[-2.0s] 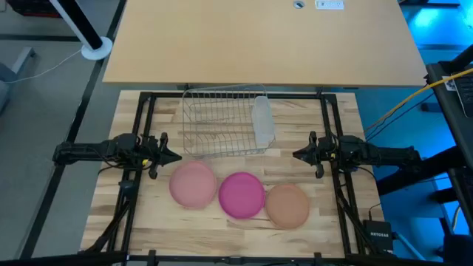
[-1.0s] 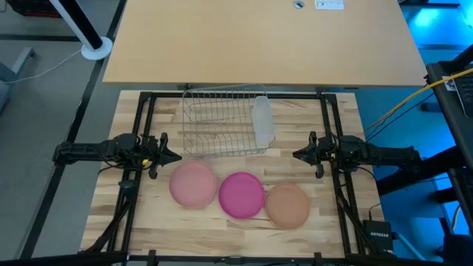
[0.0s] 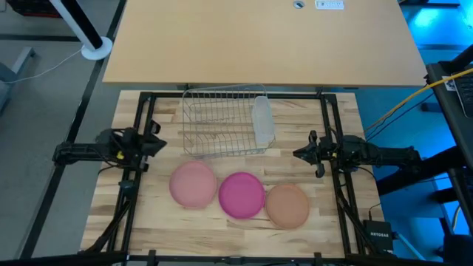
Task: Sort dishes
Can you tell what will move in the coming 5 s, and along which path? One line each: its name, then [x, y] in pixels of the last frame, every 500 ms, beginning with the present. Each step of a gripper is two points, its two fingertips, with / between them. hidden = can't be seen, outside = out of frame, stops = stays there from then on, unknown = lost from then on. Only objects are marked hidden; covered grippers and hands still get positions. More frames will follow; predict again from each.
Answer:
robot's left gripper: [166, 143]/[166, 143] [142, 133]/[142, 133] [188, 138]/[188, 138] [250, 176]/[248, 181] [267, 206]/[263, 213] [273, 213]/[269, 219] [271, 215]/[266, 220] [272, 215]/[268, 220] [273, 221]/[269, 226] [275, 215]/[271, 221] [272, 215]/[269, 220]

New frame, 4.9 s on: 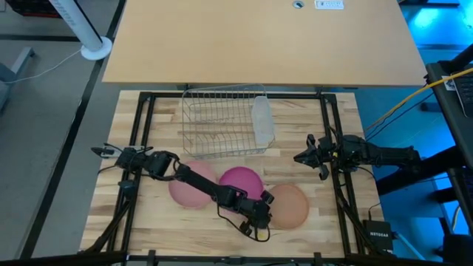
peach plate: [287, 206] [285, 203] [283, 201] [272, 193] [225, 129] [178, 106] [180, 118] [181, 131] [193, 142] [220, 150] [206, 134]
robot's left gripper: [272, 215]/[269, 221] [272, 217]/[271, 218] [279, 221]/[279, 222] [271, 214]/[271, 214] [235, 151]/[235, 151] [195, 119]/[195, 119] [189, 129]/[189, 129] [187, 143]/[187, 143] [193, 152]/[193, 152] [226, 170]/[226, 170] [212, 130]/[212, 130]
robot's right gripper: [295, 160]/[294, 159] [294, 161]/[294, 159] [296, 160]/[295, 158] [302, 154]/[302, 152] [301, 156]/[301, 154] [301, 156]/[300, 154] [300, 157]/[300, 155] [300, 156]/[299, 154] stops

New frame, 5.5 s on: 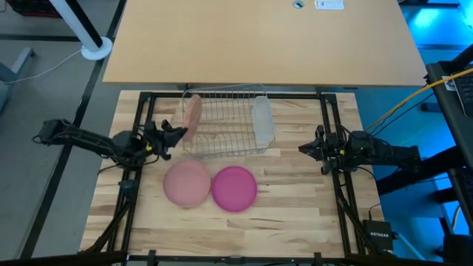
peach plate: [192, 118] [190, 122] [189, 124] [189, 125] [188, 132] [186, 123] [187, 123] [188, 124] [186, 131] [188, 126] [188, 126]
robot's left gripper: [187, 129]/[187, 129] [184, 120]/[184, 120] [189, 123]/[189, 124] [189, 123]/[189, 123] [188, 122]/[189, 123] [180, 114]/[184, 117] [182, 120]/[187, 123] [184, 123]/[188, 125] [181, 122]/[184, 126] stops

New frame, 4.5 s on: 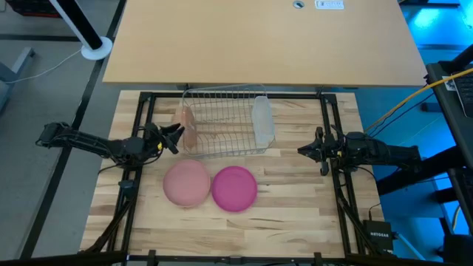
magenta plate: [234, 188] [234, 188] [234, 188] [234, 188] [234, 188] [234, 188] [234, 188] [234, 188] [235, 188] [241, 191] [248, 195]
robot's left gripper: [181, 124]/[184, 128] [179, 123]/[182, 127] [175, 122]/[177, 125] [183, 123]/[184, 128] [198, 153]/[197, 161] [232, 196]/[230, 206] [230, 208]/[230, 217] [226, 205]/[225, 213] [226, 203]/[225, 211] [230, 208]/[230, 209] [247, 215]/[247, 215]

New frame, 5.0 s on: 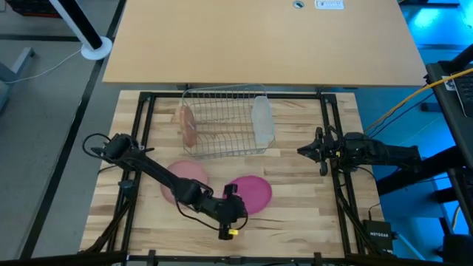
magenta plate: [248, 195] [232, 151] [205, 129] [182, 111] [203, 93] [228, 78] [199, 89] [199, 115] [201, 123] [200, 121] [200, 126]
robot's left gripper: [247, 215]/[247, 215] [240, 173]/[240, 173] [217, 143]/[217, 143] [194, 124]/[194, 124] [214, 112]/[214, 112] [230, 92]/[230, 92] [192, 99]/[192, 99] [194, 118]/[194, 118] stops

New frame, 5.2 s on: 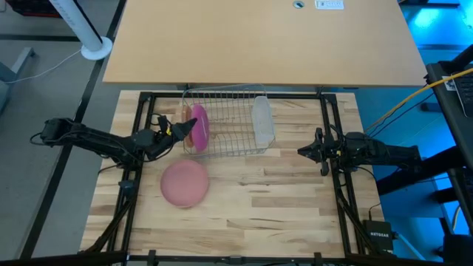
magenta plate: [200, 128] [198, 122] [196, 120] [196, 120] [195, 119] [196, 121] [196, 122] [197, 122] [198, 121] stops
robot's left gripper: [197, 119]/[197, 119] [191, 110]/[191, 110] [191, 110]/[191, 109] [191, 110]/[193, 109] [191, 109]/[193, 109] [192, 113]/[196, 114] [194, 115]/[198, 117] [196, 115]/[201, 119] [196, 115]/[202, 122] [198, 118]/[204, 126] [197, 113]/[203, 121]
robot's right gripper: [298, 153]/[298, 151] [298, 153]/[298, 151] [298, 153]/[298, 151] [298, 153]/[298, 151] [298, 153]/[298, 151] [298, 153]/[298, 151] [298, 153]/[298, 151] [298, 153]/[298, 151] [305, 135]/[304, 133] [288, 141]/[288, 139] [279, 131]/[280, 130]

